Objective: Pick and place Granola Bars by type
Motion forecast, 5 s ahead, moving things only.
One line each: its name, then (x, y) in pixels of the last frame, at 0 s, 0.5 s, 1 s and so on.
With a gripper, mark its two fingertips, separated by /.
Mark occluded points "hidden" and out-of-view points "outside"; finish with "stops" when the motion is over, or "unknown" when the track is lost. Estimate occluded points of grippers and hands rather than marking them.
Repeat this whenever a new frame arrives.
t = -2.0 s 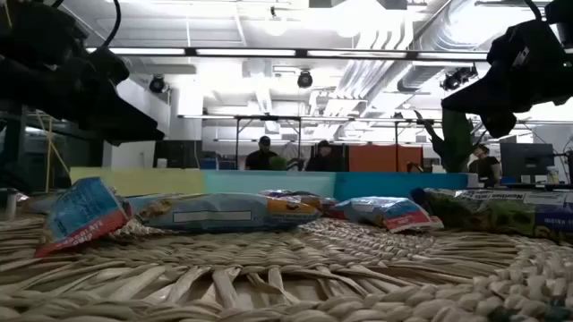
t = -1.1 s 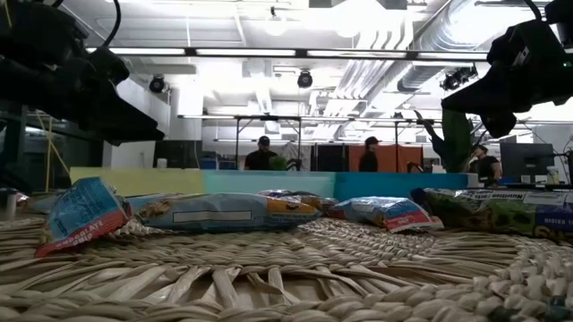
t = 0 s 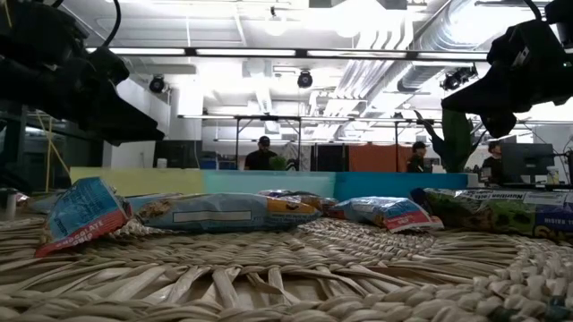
robot's left gripper: (161, 128)/(154, 117) (161, 128)/(154, 117) (161, 127)/(154, 116) (160, 125)/(152, 111) (174, 36)/(168, 13) (122, 17)/outside (98, 61)/(74, 43) (111, 110)/(79, 98) (106, 149)/(71, 143) (100, 171)/(67, 167) (91, 177)/(55, 171)

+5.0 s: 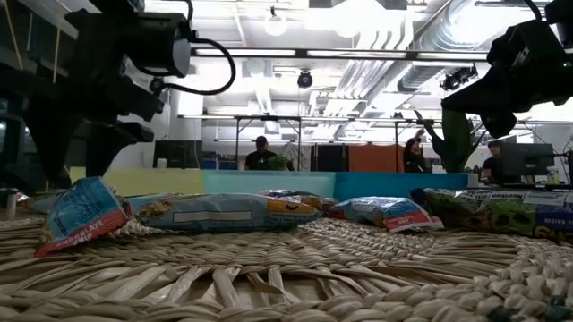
light blue granola bar: (64, 204) (64, 204) (64, 204) (68, 198) (87, 170) (147, 94) hidden hidden (125, 11) (139, 71) (154, 125)
robot's left gripper: (91, 177)/(55, 171) (78, 201)/(40, 199) (74, 206)/(41, 204) (66, 205)/(56, 205) (91, 178)/(82, 176) (160, 58)/(156, 51) outside outside (126, 1)/outside (138, 77)/(144, 77) (146, 133)/(151, 133)

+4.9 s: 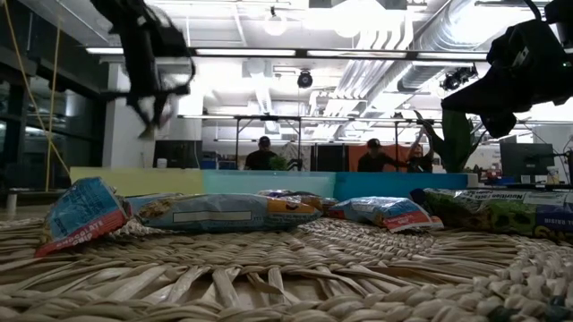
light blue granola bar: (155, 119) (149, 149) (151, 166) hidden hidden hidden hidden hidden hidden hidden hidden
robot's left gripper: (145, 126)/(151, 126) (138, 153)/(143, 153) (141, 164)/(146, 165) (134, 165)/(153, 167) (176, 160)/(191, 153) (200, 82)/(192, 63) (174, 29)/(135, 16) (148, 38)/(83, 39) (138, 102)/(52, 113) (151, 147)/(66, 173) (147, 183)/(63, 212)

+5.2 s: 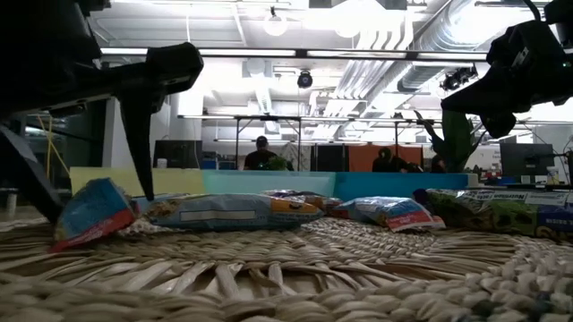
blue and red chocolate chip granola bar: (95, 214) (105, 213) (120, 144) hidden hidden hidden hidden (175, 19) (168, 101) (170, 159) hidden
robot's left gripper: (158, 179)/(86, 207) (140, 187)/(104, 201) (132, 126)/(101, 133) outside outside outside outside (173, 6)/(180, 6) (169, 112)/(176, 112) (171, 160)/(179, 160) (146, 186)/(155, 187)

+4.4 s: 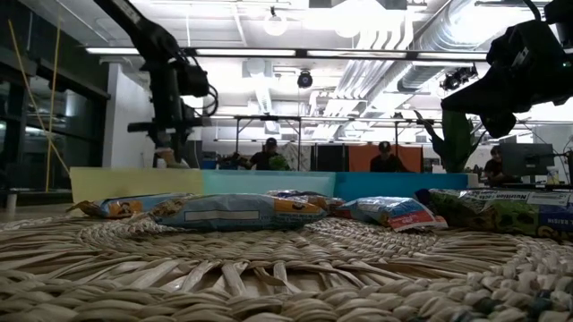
robot's left gripper: (170, 156)/(178, 156) (151, 181)/(160, 182) (151, 185)/(162, 186) (156, 175)/(174, 176) (208, 106)/(220, 98) (252, 45)/(248, 27) (272, 17)/(260, 1) (307, 57)/(286, 51) (303, 83)/(297, 78) (290, 127)/(310, 114) (265, 186)/(287, 182)

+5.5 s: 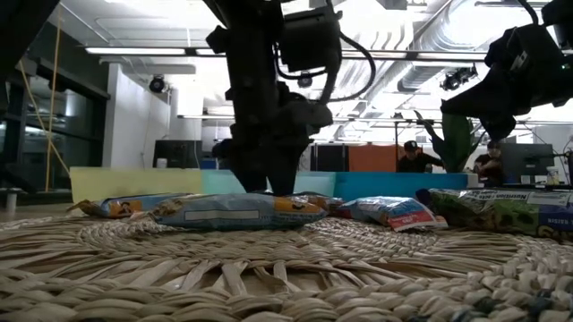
dark blue granola bar: (292, 198) (292, 198) (289, 197) (292, 143) (284, 65) (252, 6) (239, 4) (266, 24) (298, 59) (336, 94) (354, 133)
robot's left gripper: (266, 198)/(287, 196) (269, 198)/(280, 197) (272, 197)/(277, 197) (285, 154)/(288, 152) (281, 53)/(284, 50) outside outside (275, 25)/(277, 19) (300, 54)/(302, 49) (345, 90)/(349, 86) (354, 130)/(358, 127)

